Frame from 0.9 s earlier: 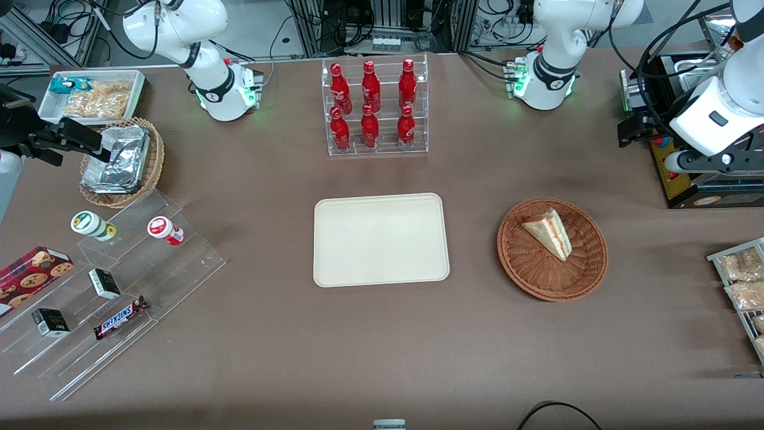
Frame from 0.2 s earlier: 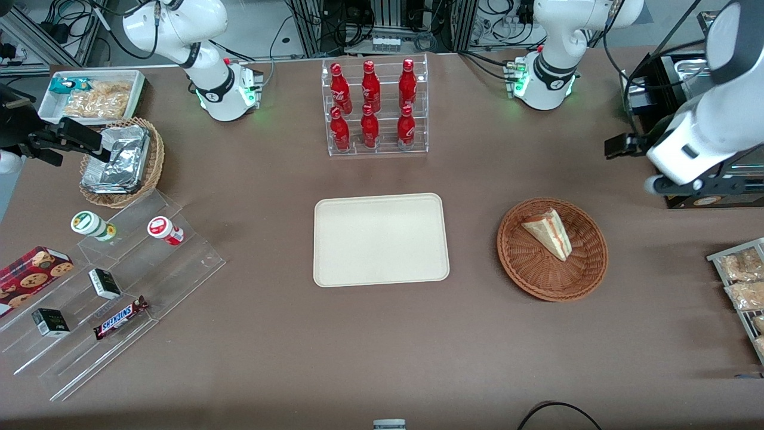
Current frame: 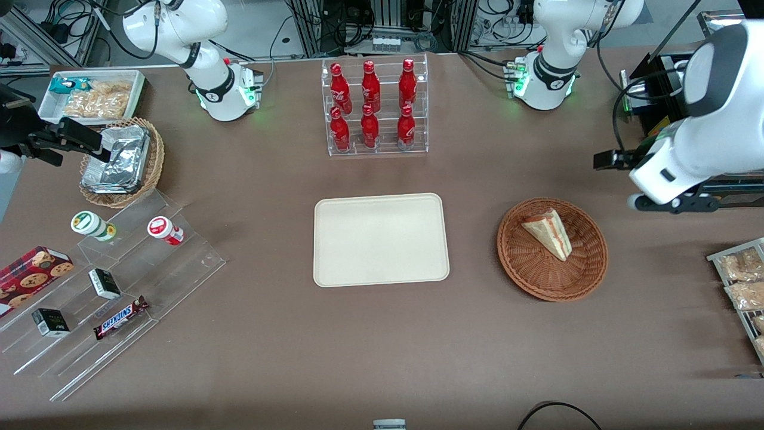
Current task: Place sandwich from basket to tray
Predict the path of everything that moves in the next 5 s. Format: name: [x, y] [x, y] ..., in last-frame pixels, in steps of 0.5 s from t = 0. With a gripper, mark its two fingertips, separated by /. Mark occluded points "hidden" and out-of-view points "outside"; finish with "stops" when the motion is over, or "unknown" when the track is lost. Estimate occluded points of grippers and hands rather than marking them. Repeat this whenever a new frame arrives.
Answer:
triangular sandwich: [549, 233] [549, 233] [549, 233] [549, 233] [549, 233] [549, 233] [549, 233] [552, 236] [544, 230] [503, 233] [446, 234]
gripper: [600, 165]/[646, 165] [578, 188]/[619, 189] [563, 199]/[601, 195] [553, 209]/[584, 195] [547, 221]/[571, 200] [543, 233]/[561, 209] [541, 232]/[555, 213] [547, 230]/[551, 225] [549, 216]/[553, 213] [501, 217]/[506, 215] [445, 219]/[450, 217]

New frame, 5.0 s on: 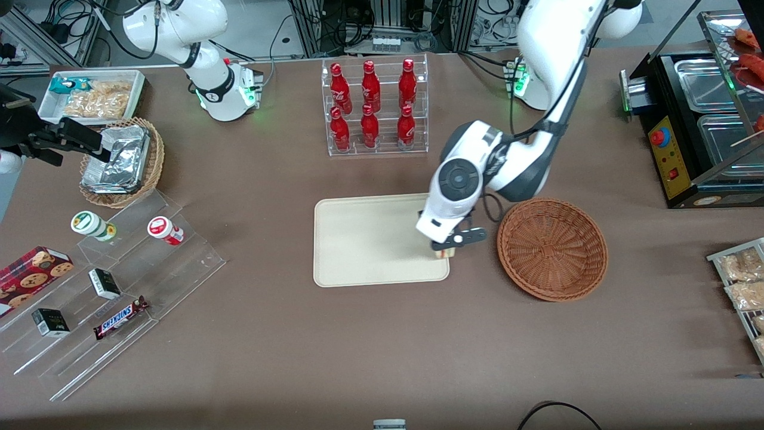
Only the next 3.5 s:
triangular sandwich: [442, 234] [401, 231] [386, 232] stops
gripper: [442, 218]/[447, 217] [398, 215]/[402, 214] [381, 218]/[386, 217] [380, 222]/[387, 220] [366, 223]/[395, 216] [409, 213]/[444, 201] [468, 226]/[504, 212] [521, 217]/[559, 204]

